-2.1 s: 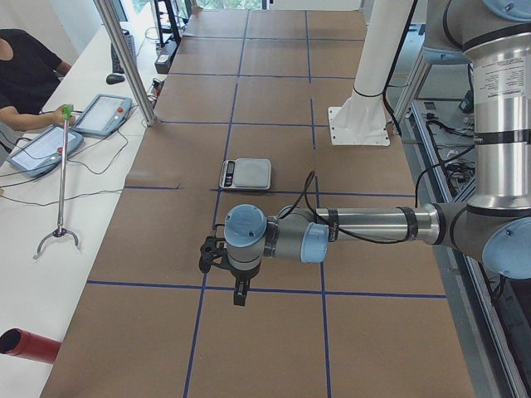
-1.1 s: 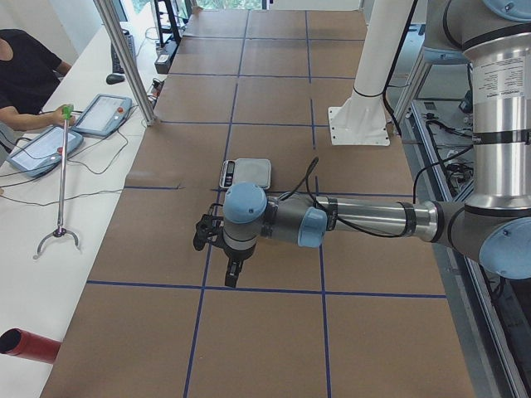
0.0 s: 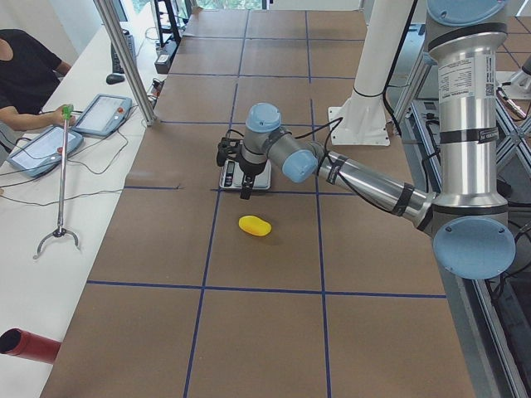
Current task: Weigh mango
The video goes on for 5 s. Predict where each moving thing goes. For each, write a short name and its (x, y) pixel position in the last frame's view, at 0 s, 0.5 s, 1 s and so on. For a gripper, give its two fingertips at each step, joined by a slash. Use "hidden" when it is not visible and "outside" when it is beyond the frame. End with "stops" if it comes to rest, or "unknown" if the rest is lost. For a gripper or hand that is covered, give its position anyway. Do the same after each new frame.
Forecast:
yellow mango: (255, 226) (255, 226) (255, 226) (255, 226) (255, 226) (254, 222) (253, 212) (252, 203) (243, 173) (234, 146) (237, 154)
robot gripper: (245, 198)/(246, 190) (245, 207)/(246, 199) (245, 215)/(246, 207) (247, 223)/(249, 214) (250, 231)/(253, 221) (252, 232)/(254, 221) (250, 223)/(252, 212) (248, 214)/(251, 203) (240, 184)/(242, 173) (233, 155)/(234, 145) (236, 163)/(237, 154)

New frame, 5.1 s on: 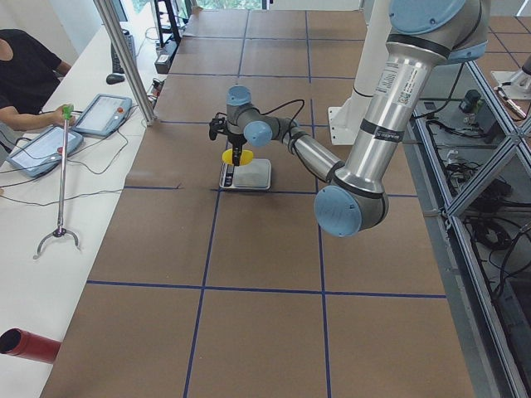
yellow mango: (237, 157) (237, 165) stops
robot gripper: (236, 165)/(237, 156) (238, 173)/(238, 164) (232, 175)/(233, 166) (221, 173)/(223, 165) (210, 171)/(213, 163) (202, 223)/(205, 214) (205, 268)/(208, 258) (217, 291)/(219, 281) (223, 301)/(226, 290) (227, 301)/(229, 290) (230, 300)/(231, 289)

